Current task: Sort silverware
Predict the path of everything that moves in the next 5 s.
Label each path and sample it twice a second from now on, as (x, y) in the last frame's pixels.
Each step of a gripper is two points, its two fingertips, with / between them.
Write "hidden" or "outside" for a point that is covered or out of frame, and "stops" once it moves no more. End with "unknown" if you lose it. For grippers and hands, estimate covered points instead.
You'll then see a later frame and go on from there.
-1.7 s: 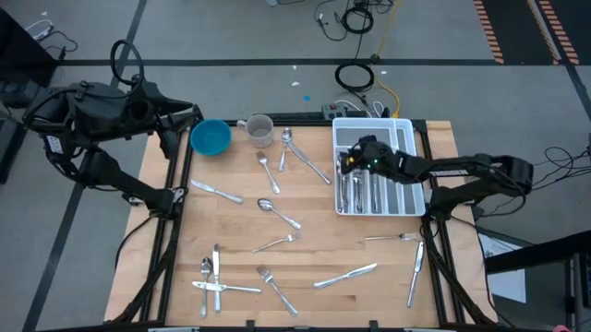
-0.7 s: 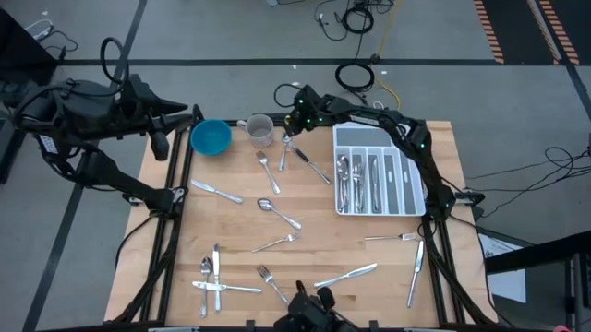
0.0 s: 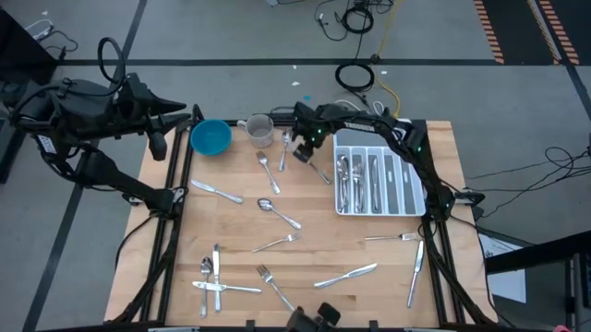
silver table knife: (309, 162) (309, 162) (309, 162) (310, 162) (311, 157) (329, 144) (375, 125) (385, 140) (379, 158) (377, 169) (376, 179)
robot's right gripper: (303, 154)/(309, 147) (307, 163)/(312, 154) (313, 169)/(318, 161) (317, 170)/(317, 170) (308, 164)/(308, 164) (330, 140)/(330, 140) (383, 126)/(383, 126) (389, 150)/(389, 150) (377, 177)/(377, 177) (372, 182)/(372, 182) (376, 185)/(376, 185)

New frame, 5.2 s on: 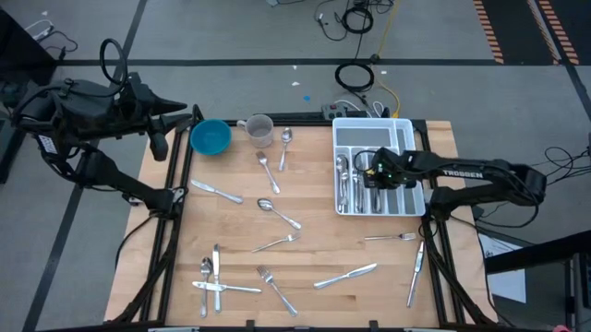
robot's left gripper: (188, 106)/(192, 115) (190, 107)/(194, 115) (191, 107)/(195, 116) (194, 108)/(198, 117) (194, 108)/(198, 117) (196, 111)/(199, 120) (199, 113)/(202, 122) stops
robot's right gripper: (376, 185)/(376, 185) (372, 184)/(378, 184) (361, 167)/(368, 167) (334, 167)/(336, 163) (286, 225)/(287, 217) (276, 249)/(278, 240) (272, 270)/(275, 261) (269, 278)/(273, 269) (273, 286)/(277, 277) (269, 296)/(273, 287) (279, 289)/(279, 289)

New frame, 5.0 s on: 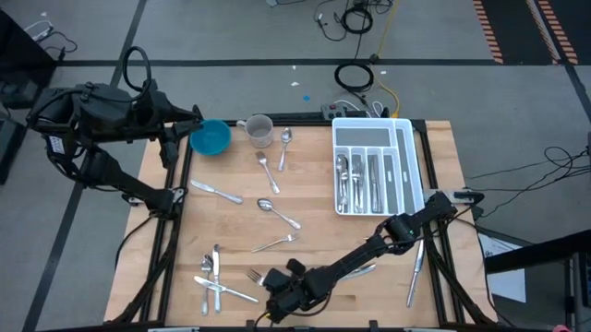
large silver fork: (272, 290) (295, 258) (320, 226) (350, 191) (356, 182) stops
robot's left gripper: (201, 116)/(204, 125) (201, 118)/(204, 127) (203, 126)/(205, 135) (203, 126)/(205, 136) (203, 127)/(205, 136) (203, 123)/(205, 132) (202, 121)/(205, 130) (204, 121)/(207, 130) (208, 124)/(211, 133) (216, 196)/(215, 205) (216, 257)/(214, 265)
robot's right gripper: (279, 289)/(279, 289) (289, 263)/(289, 263) (331, 203)/(332, 203) (354, 190)/(354, 190) (350, 188)/(350, 188) (356, 176)/(356, 176) (358, 178)/(358, 178) (359, 180)/(359, 180) (355, 181)/(360, 182) (350, 156)/(354, 154) (354, 159)/(358, 154)

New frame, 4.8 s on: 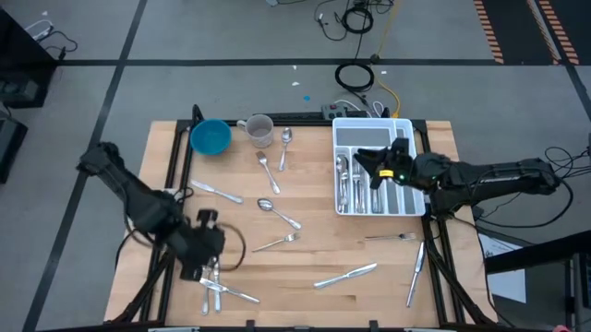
silver table knife: (226, 290) (226, 290) (226, 290) (226, 289) (227, 290) (228, 294) (232, 292) (258, 246) (295, 192) (323, 176) (339, 182)
silver spoon: (206, 284) (206, 284) (206, 284) (206, 284) (209, 280) (218, 265) (226, 254) stops
robot's left gripper: (220, 247)/(218, 256) (216, 273)/(213, 281) (228, 285)/(225, 293) (234, 287)/(232, 294) (232, 289)/(231, 291) (230, 294)/(230, 296) (235, 299)/(235, 301) (281, 234)/(280, 235) (312, 172)/(311, 173) (325, 172)/(323, 173) (340, 177)/(338, 178)
robot's right gripper: (355, 154)/(358, 150) (353, 163)/(359, 155) (353, 165)/(359, 157) (352, 167)/(359, 159) (352, 167)/(358, 161) (352, 168)/(358, 161) (351, 170)/(356, 164) (352, 168)/(356, 161) (364, 160)/(368, 152) (355, 178)/(362, 171) (352, 182)/(358, 174)

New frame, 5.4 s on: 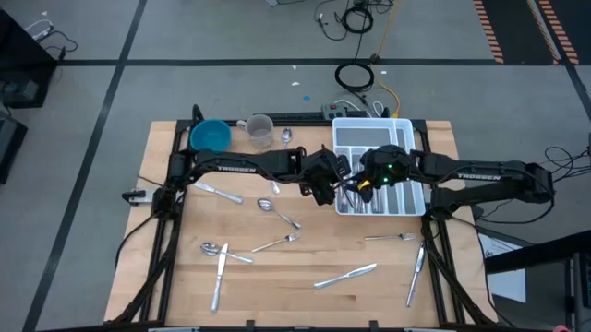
silver table knife: (341, 184) (344, 182) (348, 173) (355, 163) (367, 164) (373, 176) (376, 183) stops
robot's left gripper: (341, 178)/(340, 179) (343, 179)/(342, 180) (346, 168)/(345, 169) (342, 138)/(342, 140) (326, 124)/(327, 126) (308, 128)/(308, 130) (307, 129)/(308, 131) (307, 129)/(308, 131) (304, 145)/(304, 147) (262, 196)/(262, 198) (227, 199)/(227, 201)
robot's right gripper: (345, 187)/(350, 179) (342, 190)/(346, 184) (345, 183)/(345, 183) (351, 168)/(351, 168) (367, 168)/(367, 168) (376, 182)/(376, 182) (382, 190)/(382, 190) (380, 194)/(382, 194) (368, 182)/(371, 181) (382, 164)/(384, 159) (378, 169)/(381, 162)

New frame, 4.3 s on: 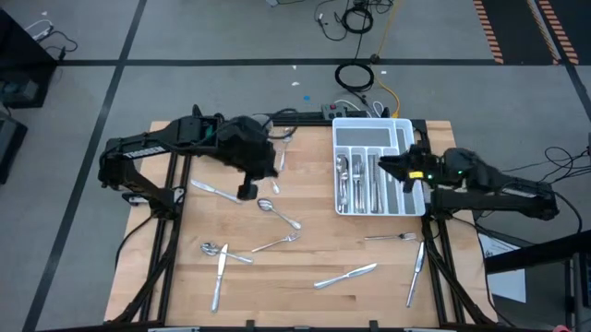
silver table knife: (217, 192) (217, 192) (217, 192) (217, 192) (217, 192) (217, 192) (230, 185) (244, 187) (258, 188) (272, 190) (273, 190)
robot's left gripper: (277, 174)/(277, 176) (237, 200)/(237, 202) (229, 206)/(229, 212) (223, 192)/(230, 194) (220, 193)/(228, 192) (215, 196)/(222, 194) (235, 188)/(242, 187) (271, 190)/(277, 189) (280, 186)/(286, 186) (229, 177)/(235, 178) (218, 179)/(224, 182)
robot's right gripper: (377, 163)/(378, 159) (380, 168)/(382, 162) (374, 172)/(378, 161) (371, 172)/(376, 161) (371, 172)/(376, 162) (371, 173)/(375, 162) (371, 174)/(375, 163) (348, 181)/(353, 170) (312, 194)/(315, 181) (281, 199)/(284, 185) (278, 201)/(283, 190)

